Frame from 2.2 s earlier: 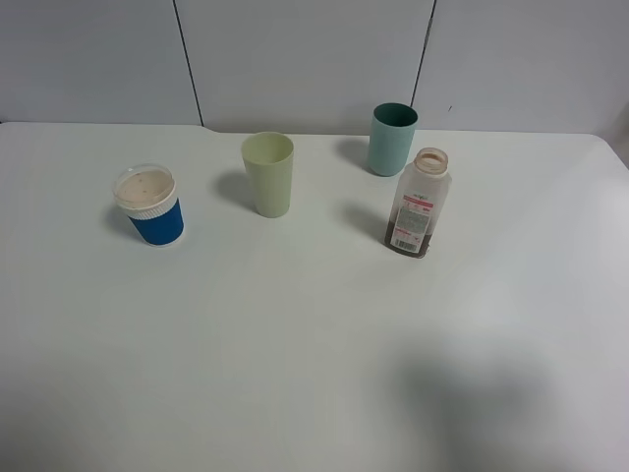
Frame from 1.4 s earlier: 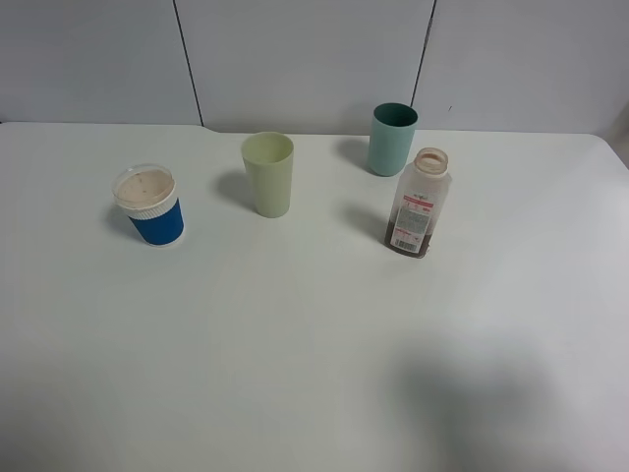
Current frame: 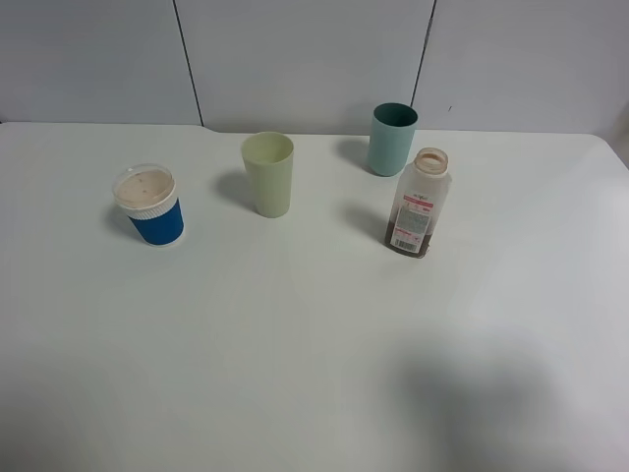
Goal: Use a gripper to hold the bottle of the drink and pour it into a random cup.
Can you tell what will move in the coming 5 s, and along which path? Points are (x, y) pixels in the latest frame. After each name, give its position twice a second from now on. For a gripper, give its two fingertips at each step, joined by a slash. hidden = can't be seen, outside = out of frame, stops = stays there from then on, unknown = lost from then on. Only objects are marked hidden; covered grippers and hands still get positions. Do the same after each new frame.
black robot gripper: outside outside outside outside outside (545, 216)/(545, 201) (488, 236)/(486, 222) (469, 241)/(468, 230) (455, 242)/(459, 232) (440, 241)/(450, 231) (421, 233)/(445, 216)

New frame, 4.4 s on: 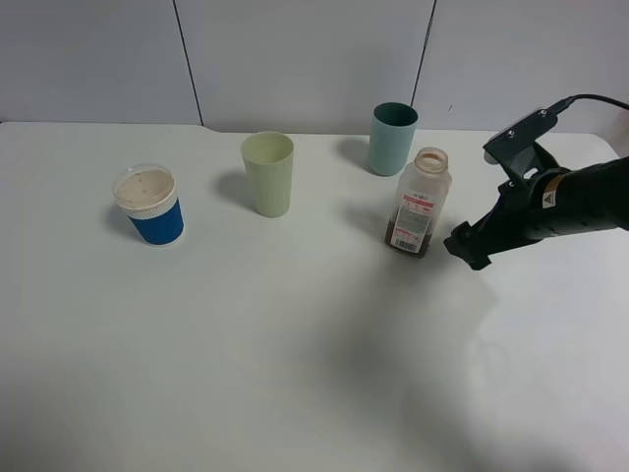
clear plastic drink bottle: (418, 204) (418, 204) (418, 204) (418, 204) (418, 204) (417, 204) (415, 205) (419, 203) (424, 187) (418, 168) (398, 162)
black robot gripper: (444, 243)/(451, 234) (425, 235)/(446, 219) (405, 227)/(440, 204) (391, 247)/(438, 209) (384, 245)/(434, 205) (389, 233)/(430, 202) (399, 222)/(424, 203) (404, 218)/(427, 203) (406, 202)/(427, 191) (396, 184)/(416, 174) (375, 173)/(395, 165)

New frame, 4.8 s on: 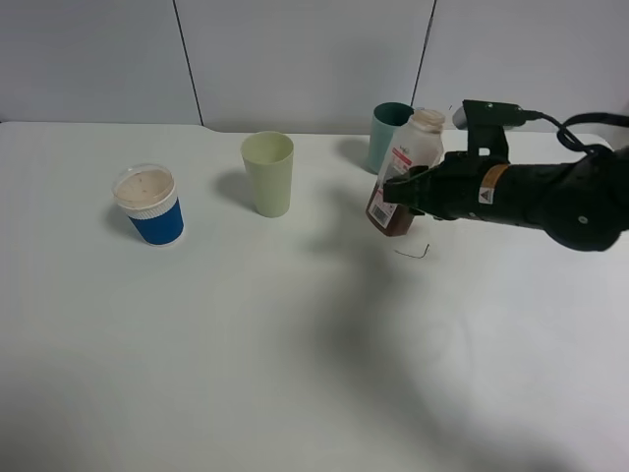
clear plastic drink bottle: (406, 173) (387, 145) (368, 118) (352, 101) (345, 96) (342, 88) (336, 89) (334, 89) (332, 82) (332, 76) (336, 70)
black robot gripper: (383, 189)/(405, 175) (361, 148)/(380, 149) (340, 107)/(356, 124) (325, 91)/(341, 111) (322, 96)/(340, 112) (319, 86)/(336, 107) (315, 83)/(330, 108) (313, 81)/(326, 108) (312, 73)/(323, 102) (312, 65)/(322, 95) (316, 58)/(325, 90)

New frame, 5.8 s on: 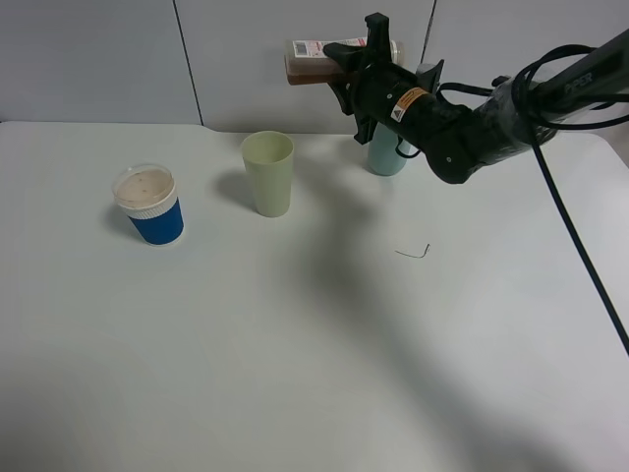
clear plastic drink bottle: (343, 61) (343, 59) (341, 57) (335, 58) (335, 58) (337, 56) (339, 50) (342, 41) (344, 33) (345, 28) (348, 25)
black robot gripper: (323, 48)/(329, 82) (323, 46)/(328, 81) (322, 44)/(327, 80) (316, 44)/(321, 80) (315, 44)/(318, 80) (316, 42)/(318, 78) (319, 34)/(317, 71) (322, 24)/(319, 61) (326, 16)/(322, 53) (330, 11)/(324, 49) (331, 10)/(327, 48)

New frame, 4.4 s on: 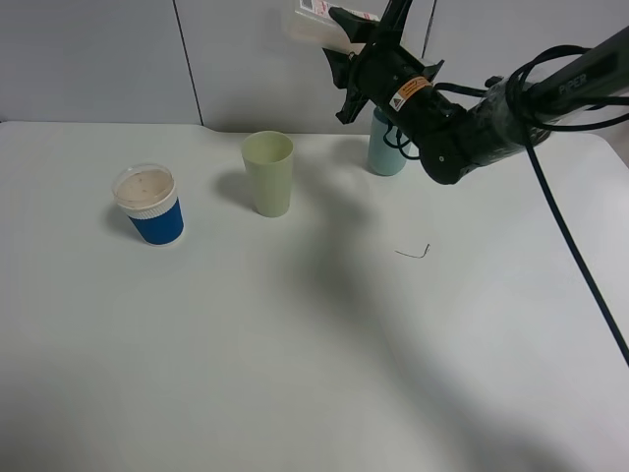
clear plastic drink bottle: (345, 29) (348, 26) (350, 23) (353, 21) (345, 42) (334, 47) (321, 42) (327, 76) (338, 110) (352, 137) (366, 163)
black robot gripper: (329, 11)/(323, 49) (331, 10)/(327, 48) (332, 9)/(330, 47) (334, 8)/(333, 46) (319, 35)/(330, 68) (308, 47)/(326, 65) (292, 39)/(315, 61) (301, 104)/(314, 94) (315, 149)/(326, 123) (334, 166)/(351, 145) (352, 183)/(375, 167)

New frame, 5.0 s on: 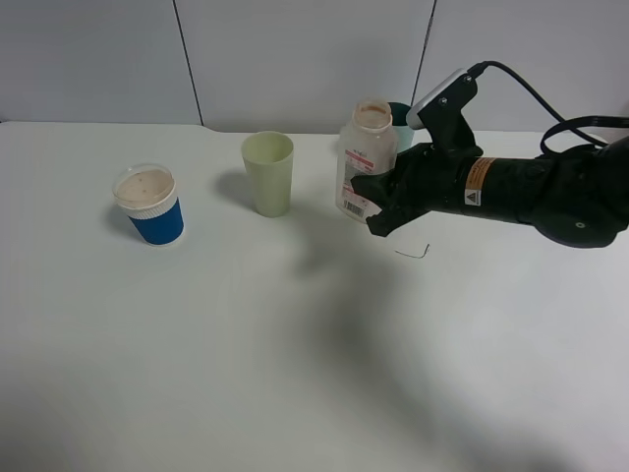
clear plastic drink bottle: (366, 162) (375, 170) (384, 178) (393, 186) (400, 191) (409, 201) (414, 205) stops
black robot gripper: (351, 182)/(374, 166) (360, 190)/(383, 173) (370, 198)/(392, 180) (379, 205)/(400, 187) (387, 209)/(408, 191) (396, 218)/(417, 201) (403, 223)/(423, 205) (405, 223)/(425, 205) (399, 224)/(421, 205) (395, 225)/(417, 205) (401, 225)/(422, 206)

